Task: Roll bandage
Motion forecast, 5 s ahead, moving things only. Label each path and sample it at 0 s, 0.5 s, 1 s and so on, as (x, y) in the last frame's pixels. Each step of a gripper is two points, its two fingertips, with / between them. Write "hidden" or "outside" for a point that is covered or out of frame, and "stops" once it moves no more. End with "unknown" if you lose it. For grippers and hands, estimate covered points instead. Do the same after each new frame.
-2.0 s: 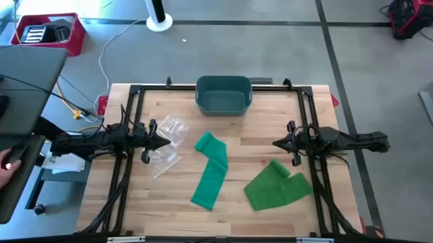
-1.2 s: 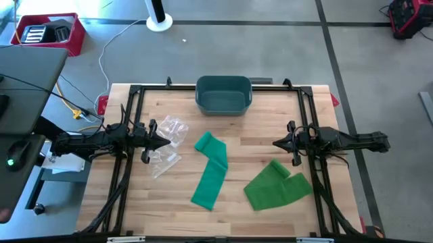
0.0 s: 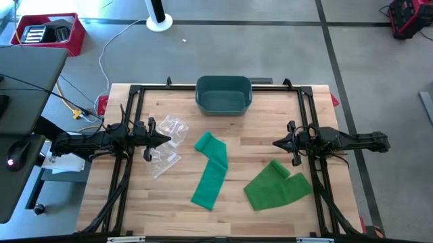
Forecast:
robot's left gripper: (171, 139)/(171, 139) (168, 129)/(168, 129) (190, 145)/(190, 145) (194, 152)/(194, 157) (200, 147)/(198, 154) (198, 144)/(196, 148) (199, 145)/(198, 148) (201, 146)/(199, 149) (201, 143)/(199, 146) (203, 143)/(201, 146) (205, 142)/(205, 142)

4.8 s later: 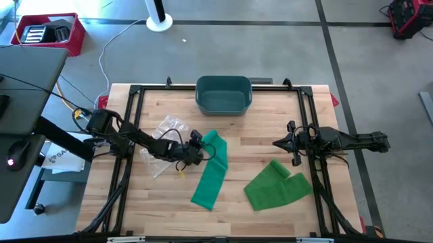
teal elastic bandage: (212, 169) (206, 154) (200, 138) (198, 133) (209, 159) (216, 175) stops
robot's left gripper: (204, 143)/(204, 143) (209, 139)/(209, 139) (188, 130)/(188, 130) (176, 122)/(176, 122) (192, 163)/(192, 163) (196, 167)/(196, 167) (197, 159)/(197, 159) (197, 159)/(197, 159) (197, 164)/(197, 164) (188, 167)/(188, 167) (188, 169)/(188, 169)
robot's right gripper: (272, 144)/(272, 144) (272, 144)/(272, 144) (272, 144)/(272, 144) (272, 144)/(272, 144) (272, 143)/(272, 142) (286, 151)/(285, 151) (265, 166)/(265, 165) (237, 173)/(237, 172) (233, 163)/(232, 156) (227, 167)/(226, 160) (213, 171)/(212, 163)

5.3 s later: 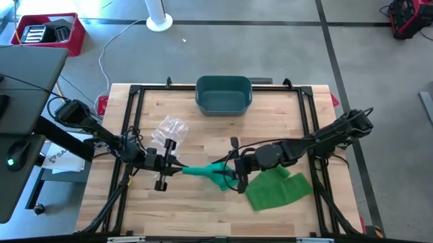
robot's left gripper: (188, 168)/(188, 168) (193, 167)/(193, 167) (195, 165)/(194, 170) (195, 160)/(194, 170) (197, 159)/(197, 165) (196, 162)/(196, 164) (200, 157)/(200, 163) (201, 157)/(201, 164) (199, 166)/(199, 169) (199, 162)/(199, 165) (200, 163)/(200, 164)
robot's right gripper: (213, 171)/(212, 164) (211, 169)/(210, 161) (211, 166)/(210, 159) (210, 164)/(210, 157) (212, 162)/(211, 157) (211, 160)/(211, 153) (211, 160)/(210, 155) (214, 160)/(214, 154) (210, 165)/(209, 157) (212, 160)/(211, 155) (212, 167)/(212, 159)

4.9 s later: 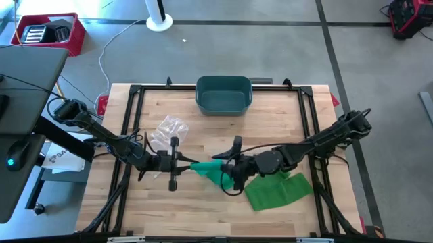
teal elastic bandage: (217, 173) (218, 173) (217, 173) (214, 165) (212, 157) (210, 154) (210, 156) (213, 160) (219, 156) (221, 141) (219, 128)
robot's left gripper: (200, 162)/(200, 165) (199, 163)/(199, 163) (196, 162)/(196, 162) (194, 147)/(195, 147) (191, 127)/(191, 127) (190, 126)/(191, 126) (189, 128)/(191, 131) (187, 126)/(192, 134) (193, 135)/(196, 144) (196, 141)/(198, 150) (199, 144)/(200, 154)
robot's right gripper: (212, 165)/(212, 158) (213, 164)/(213, 154) (227, 163)/(227, 151) (232, 171)/(231, 161) (234, 188)/(230, 180) (234, 184)/(233, 181) (238, 179)/(237, 179) (244, 181)/(244, 181) (248, 163)/(248, 163) (247, 107)/(247, 107) (237, 93)/(237, 93)

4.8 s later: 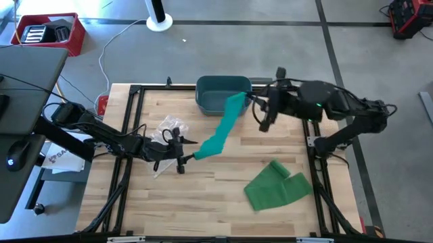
teal elastic bandage: (220, 130) (217, 126) (216, 131) (209, 149) (205, 156) (202, 160) (201, 166) (199, 173) stops
robot's left gripper: (198, 143)/(200, 153) (200, 146)/(201, 155) (201, 150)/(201, 160) (196, 162)/(194, 173) (178, 160)/(177, 173) (180, 159)/(179, 171) (181, 159)/(180, 171) (181, 163)/(179, 175) (183, 165)/(180, 177) stops
robot's right gripper: (243, 93)/(243, 93) (232, 93)/(232, 93) (228, 94)/(228, 94) (211, 116)/(211, 116) (207, 134)/(207, 134) (214, 135)/(214, 132) (222, 140)/(222, 133) (212, 162)/(212, 156) (217, 176)/(216, 172) (212, 171)/(211, 167) (210, 168)/(210, 164)

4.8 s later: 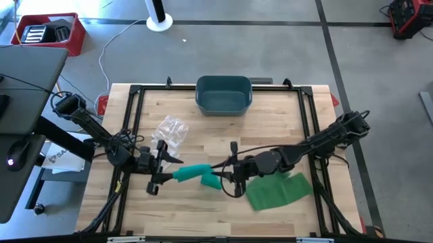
teal elastic bandage: (200, 175) (200, 174) (201, 174) (201, 172) (199, 168) (199, 172) (199, 170) (200, 168) (200, 166) stops
robot's left gripper: (183, 163)/(181, 175) (184, 165)/(181, 176) (184, 165)/(181, 176) (186, 162)/(184, 174) (189, 159)/(187, 170) (192, 162)/(189, 173) stops
robot's right gripper: (211, 172)/(210, 168) (215, 171)/(215, 165) (210, 167)/(210, 159) (208, 159)/(208, 159) (207, 161)/(207, 161) (205, 166)/(205, 166) (205, 156)/(205, 156) (209, 155)/(209, 155) (207, 150)/(207, 150) stops

